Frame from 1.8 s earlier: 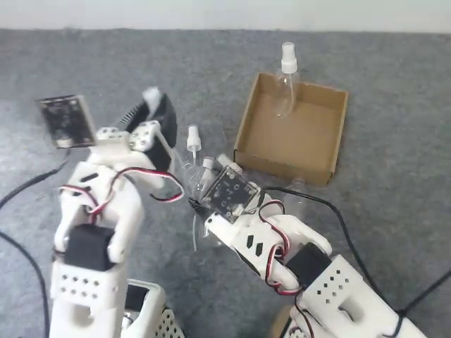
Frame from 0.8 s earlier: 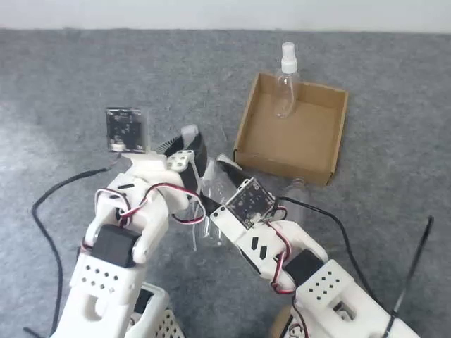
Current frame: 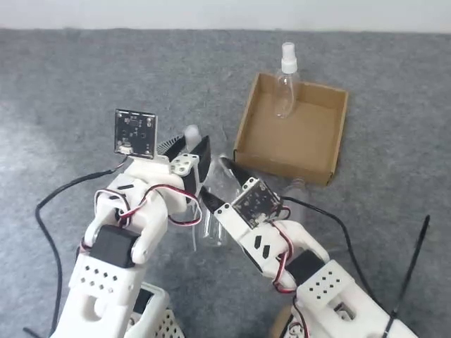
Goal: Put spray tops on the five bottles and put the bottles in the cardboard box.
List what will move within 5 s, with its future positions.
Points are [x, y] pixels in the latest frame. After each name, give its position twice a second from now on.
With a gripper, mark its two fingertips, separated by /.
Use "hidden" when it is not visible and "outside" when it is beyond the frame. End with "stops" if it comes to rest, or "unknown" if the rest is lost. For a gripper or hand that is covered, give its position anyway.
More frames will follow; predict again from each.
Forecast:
clear plastic bottle: [221, 184] [223, 179] [234, 141] [227, 116] [218, 124] [223, 136] [309, 101] [331, 88] [326, 97] [326, 101] [327, 103]
white spray top with tube: [199, 147] [200, 144] [221, 101] [216, 74] [204, 81] [216, 93] [317, 60] [344, 53] [336, 67] [336, 72] [338, 73]
left gripper: [185, 135]/[209, 135] [175, 139]/[220, 146] [160, 144]/[206, 149] [166, 148]/[211, 162] [179, 147]/[223, 173] [178, 146]/[223, 171] [175, 145]/[224, 164] stops
right gripper: [199, 186]/[221, 157] [201, 184]/[223, 149] [210, 138]/[242, 115] [202, 111]/[239, 94] [193, 121]/[230, 102] [199, 130]/[237, 111] [287, 86]/[327, 84] [316, 70]/[350, 76] [312, 82]/[343, 87] [313, 87]/[343, 91] [314, 89]/[344, 93]

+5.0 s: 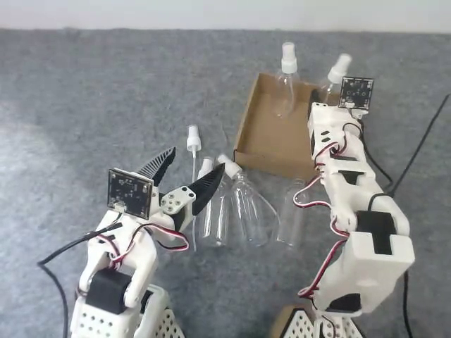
white spray top with tube: [338, 73] [344, 75] [346, 75] [347, 75] [347, 75] [347, 75] [347, 75] [344, 77] [339, 78] [337, 80] [335, 81]
right gripper: [314, 89]/[344, 93] [321, 89]/[349, 94] [322, 88]/[350, 94] [322, 89]/[353, 94] [322, 89]/[353, 94] [322, 89]/[353, 94] [322, 89]/[353, 94] [324, 82]/[356, 88] [327, 74]/[360, 80] [315, 86]/[350, 88] [293, 112]/[332, 107]

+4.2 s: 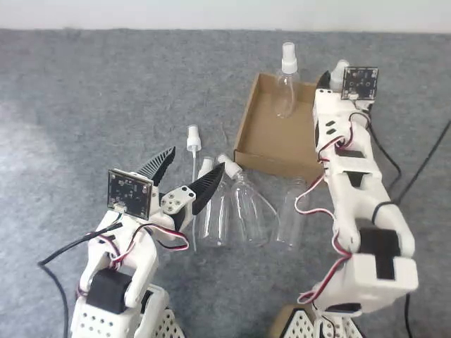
clear plastic bottle: [292, 214] [292, 214] [292, 214] [291, 214] [288, 213] [287, 214] [299, 218] [363, 208] [407, 215] stops
left gripper: [175, 146]/[225, 162] [175, 146]/[225, 162] [175, 146]/[225, 162] [175, 146]/[225, 162] [175, 146]/[225, 162] [175, 146]/[225, 162] [175, 146]/[225, 162] [174, 145]/[224, 161] [154, 131]/[202, 139] [167, 131]/[202, 133] [170, 133]/[195, 133]
right gripper: [328, 70]/[362, 77] [306, 97]/[343, 96] [285, 123]/[324, 115] [275, 186]/[309, 180] [273, 211]/[303, 206] [273, 214]/[301, 210] [285, 219]/[314, 215] [351, 213]/[379, 213] [395, 218]/[421, 223] [393, 220]/[420, 225] [392, 221]/[420, 225]

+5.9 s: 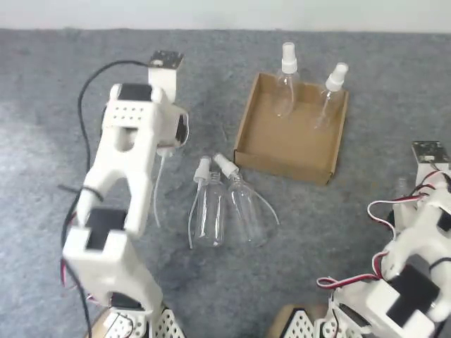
clear plastic bottle: [406, 213] [404, 203] [400, 189] hidden hidden hidden hidden [206, 190] [201, 195] stops
white spray top with tube: [163, 159] [158, 186] [155, 208] [155, 210] [155, 210] [141, 178] [123, 137] [111, 104] [128, 104] [153, 111] [173, 121]
left gripper: [161, 139]/[175, 140] [156, 168]/[170, 169] [151, 190]/[166, 192] [152, 192]/[166, 194] [152, 193]/[166, 194] [132, 160]/[151, 158] [107, 119]/[133, 113] [90, 86]/[120, 77] [108, 87]/[135, 77] [137, 93]/[163, 88] [159, 102]/[183, 99]
right gripper: [392, 220]/[420, 224] [391, 208]/[418, 213] [388, 192]/[415, 198] [378, 193]/[403, 199] [376, 196]/[401, 203] [320, 194]/[345, 194] [249, 193]/[275, 183] [191, 193]/[217, 175] [184, 201]/[211, 181] stops

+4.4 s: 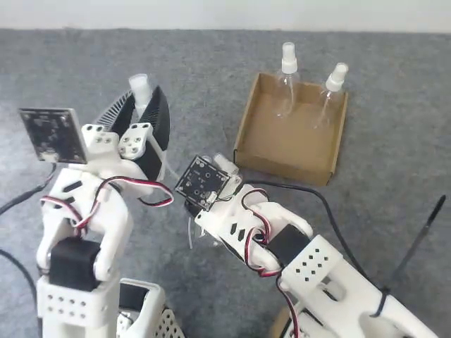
clear plastic bottle: [201, 196] [201, 195] [205, 193] [214, 189] [218, 187] [222, 183] [226, 179] [230, 176] [230, 178] [233, 176] [244, 163]
white spray top with tube: [149, 109] [169, 119] [185, 130] [197, 144] [202, 151] [203, 154] [208, 150] [217, 145] [218, 148] [222, 147] [235, 132]
left gripper: [133, 91]/[159, 86] [155, 100]/[179, 96] [173, 113]/[197, 111] [186, 132]/[210, 131] [192, 142]/[215, 142] [192, 145]/[216, 144] [193, 143]/[224, 146] [185, 129]/[229, 137] [163, 114]/[217, 118] [155, 117]/[208, 119] [151, 129]/[204, 130]
right gripper: [185, 204]/[211, 182] [186, 204]/[212, 181] [190, 202]/[215, 177] [198, 197]/[222, 169] [201, 193]/[220, 161] [202, 187]/[220, 154] [205, 179]/[223, 149] [205, 168]/[227, 145] [204, 166]/[227, 146] [208, 165]/[234, 145] [219, 151]/[249, 133]

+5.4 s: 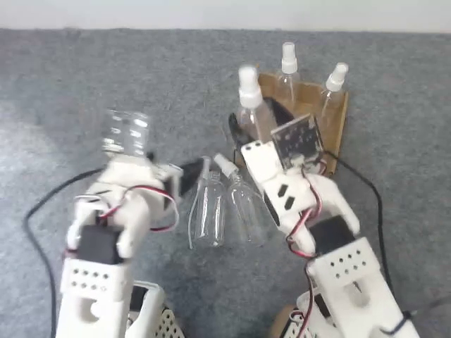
clear plastic bottle: [259, 132] [225, 135] [245, 127] [271, 117] stops
white spray top with tube: [252, 94] [213, 98] [238, 92] [270, 85] [272, 83] [273, 85] [273, 85] [273, 85] [279, 85] stops
left gripper: [153, 153]/[206, 159] [172, 158]/[219, 176] [177, 159]/[222, 176] [173, 157]/[220, 171] [157, 151]/[204, 159] stops
right gripper: [232, 113]/[268, 98] [200, 123]/[235, 108] [218, 109]/[257, 99] [245, 93]/[285, 89] [252, 95]/[288, 93] [252, 98]/[288, 95] [252, 98]/[288, 95] [254, 99]/[288, 95] [259, 99]/[293, 95] stops

